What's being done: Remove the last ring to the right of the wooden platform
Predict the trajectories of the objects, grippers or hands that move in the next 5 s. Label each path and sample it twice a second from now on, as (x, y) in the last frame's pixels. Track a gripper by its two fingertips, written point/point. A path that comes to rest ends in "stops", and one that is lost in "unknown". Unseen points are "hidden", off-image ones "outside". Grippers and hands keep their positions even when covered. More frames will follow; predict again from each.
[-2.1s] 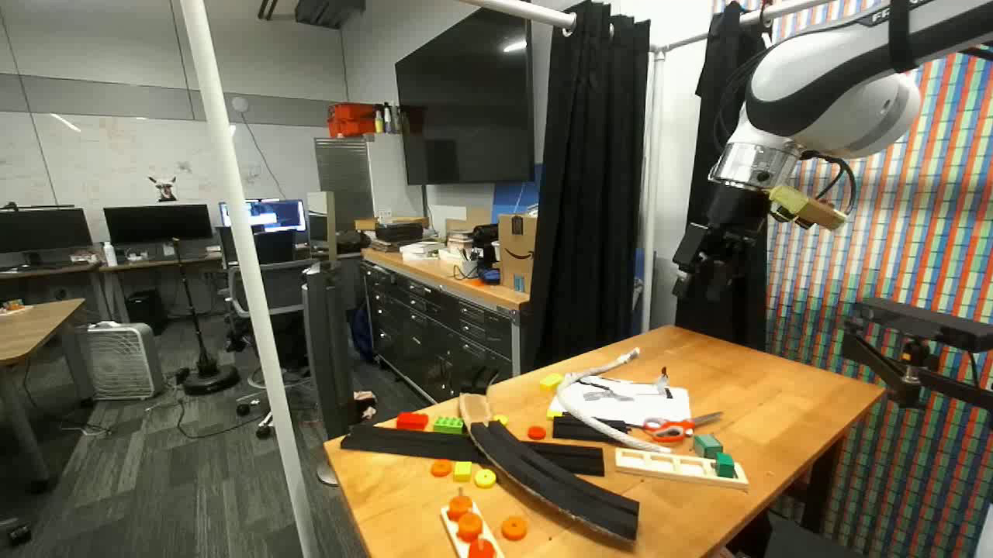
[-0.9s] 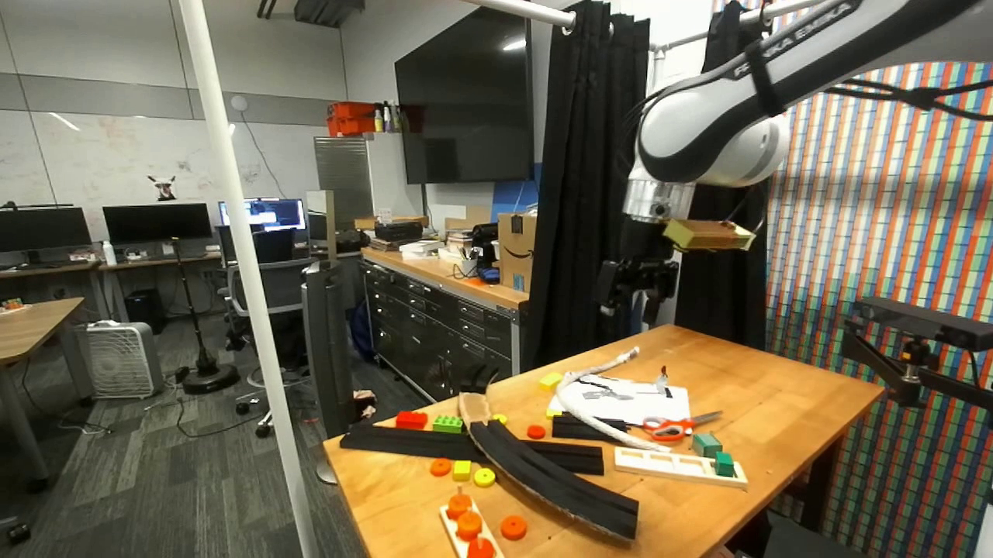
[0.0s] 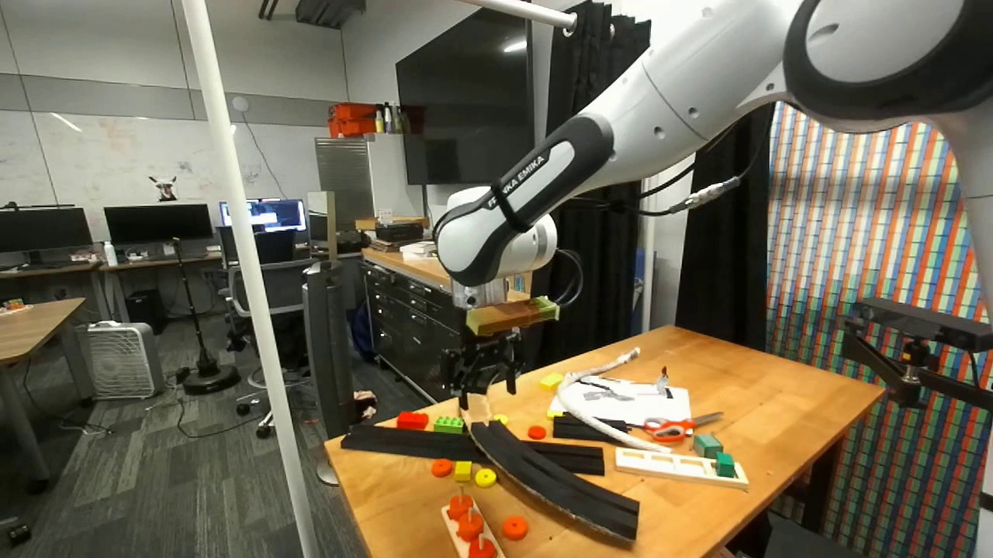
gripper: (512, 392)/(469, 406) (499, 420)/(454, 441) (489, 447)/(443, 472) (480, 475)/(434, 501) (477, 483)/(430, 507) (482, 485)/(435, 508) (485, 488)/(439, 511) (480, 485)/(434, 506) (478, 488)/(437, 507) (469, 496)/(448, 506) (470, 493)/(449, 503)

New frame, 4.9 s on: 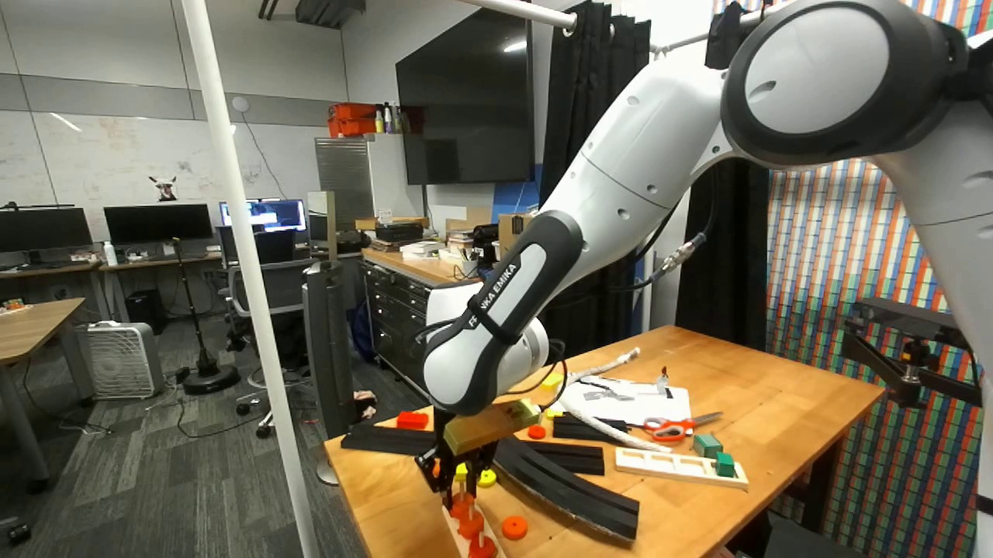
orange ring: (462, 502) (458, 498) (457, 491) (456, 484) (451, 477) (444, 472) (435, 471) (429, 477) (426, 482) (424, 485) (425, 491)
gripper: (470, 495)/(449, 505) (466, 490)/(445, 501) (463, 489)/(442, 499) (464, 478)/(444, 486) (461, 470)/(441, 479) (453, 463)/(433, 472) (443, 464)/(424, 475) (438, 471)/(420, 481) (434, 475)/(417, 485) (432, 477)/(414, 488) (443, 469)/(406, 490)

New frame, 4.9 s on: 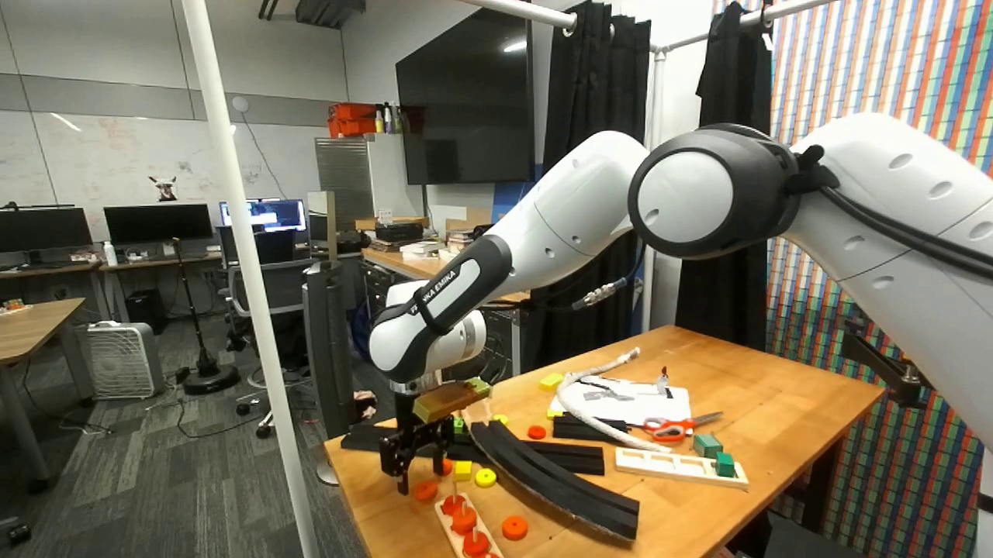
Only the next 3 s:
gripper: (438, 472)/(407, 491) (461, 416)/(423, 435) (516, 318)/(480, 330) (558, 273)/(523, 280) (559, 292)/(529, 299) (538, 276)/(510, 286) (566, 263)/(536, 273)

